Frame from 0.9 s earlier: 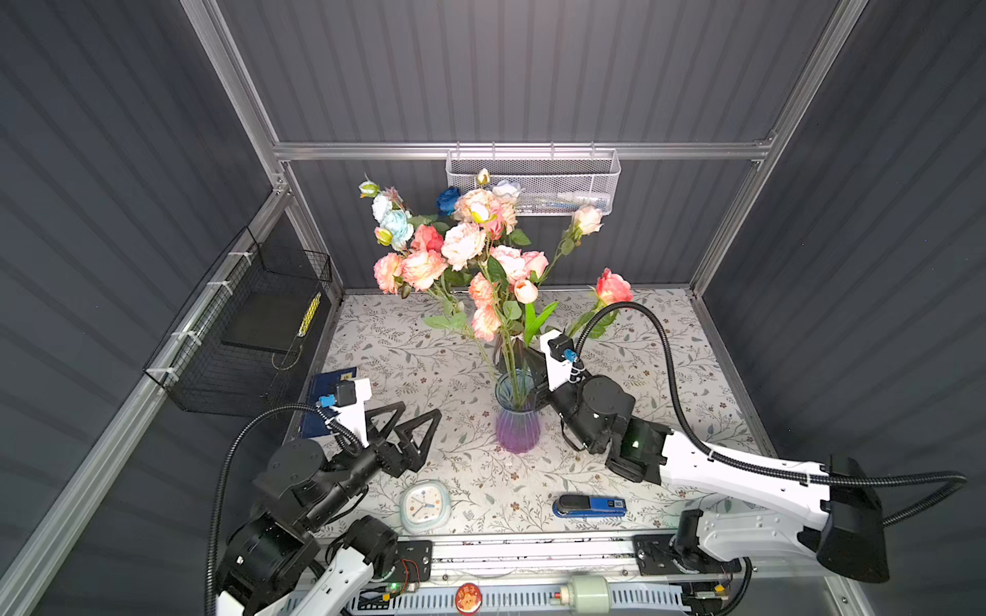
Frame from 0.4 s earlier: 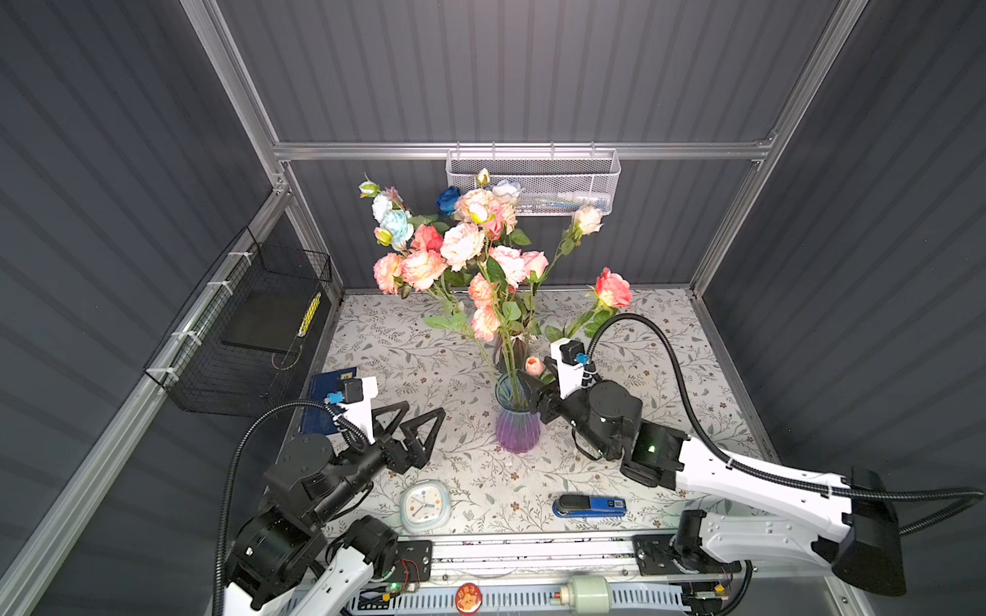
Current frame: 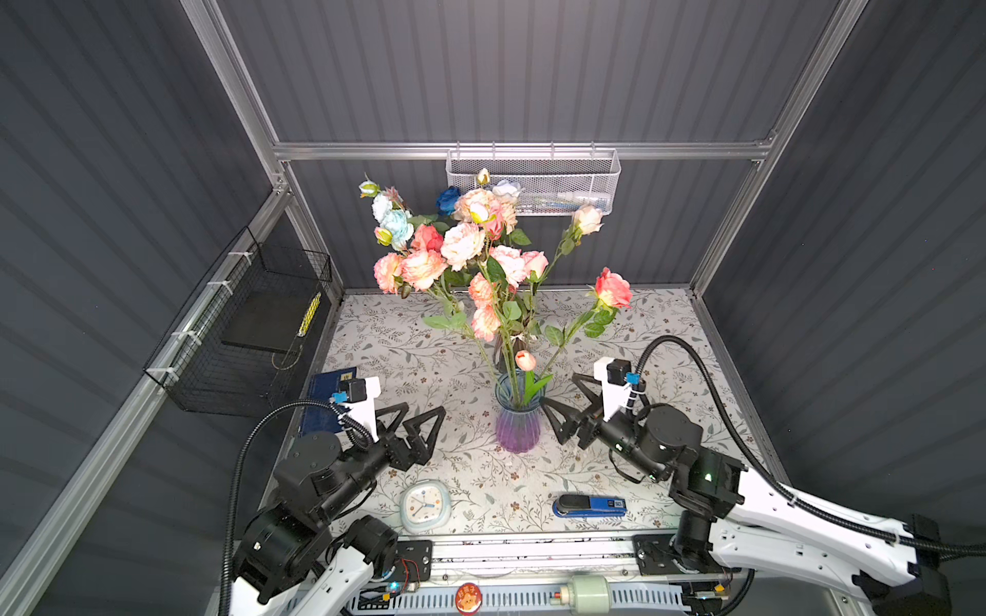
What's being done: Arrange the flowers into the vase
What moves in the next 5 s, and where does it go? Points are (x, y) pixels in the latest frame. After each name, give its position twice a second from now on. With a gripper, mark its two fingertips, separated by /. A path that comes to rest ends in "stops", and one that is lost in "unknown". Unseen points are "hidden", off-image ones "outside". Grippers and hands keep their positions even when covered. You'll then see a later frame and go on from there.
left gripper: (407, 403)/(444, 408) (398, 406)/(436, 400) (396, 395)/(429, 391) (393, 384)/(422, 383) (390, 375)/(416, 375) stops
right gripper: (541, 400)/(573, 374) (574, 421)/(602, 398) (576, 422)/(605, 401) (579, 424)/(609, 403) (580, 415)/(615, 400) (595, 383)/(631, 382) (622, 361)/(652, 367) (631, 361)/(660, 367) (640, 362)/(668, 368) stops

